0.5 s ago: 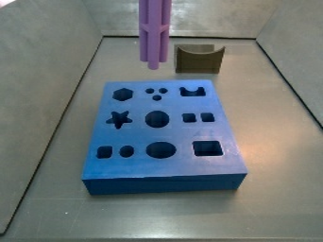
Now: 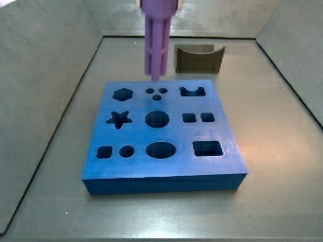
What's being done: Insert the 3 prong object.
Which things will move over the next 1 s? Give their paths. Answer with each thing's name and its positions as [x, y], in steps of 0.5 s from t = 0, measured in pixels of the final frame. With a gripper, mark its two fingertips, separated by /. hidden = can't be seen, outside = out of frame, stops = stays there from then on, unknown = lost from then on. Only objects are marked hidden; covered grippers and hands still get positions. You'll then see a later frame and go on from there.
purple three-prong peg: [157, 28] [158, 46] [157, 61]
robot gripper: [139, 9]/[179, 11] [140, 33]/[177, 34] [140, 48]/[176, 50]

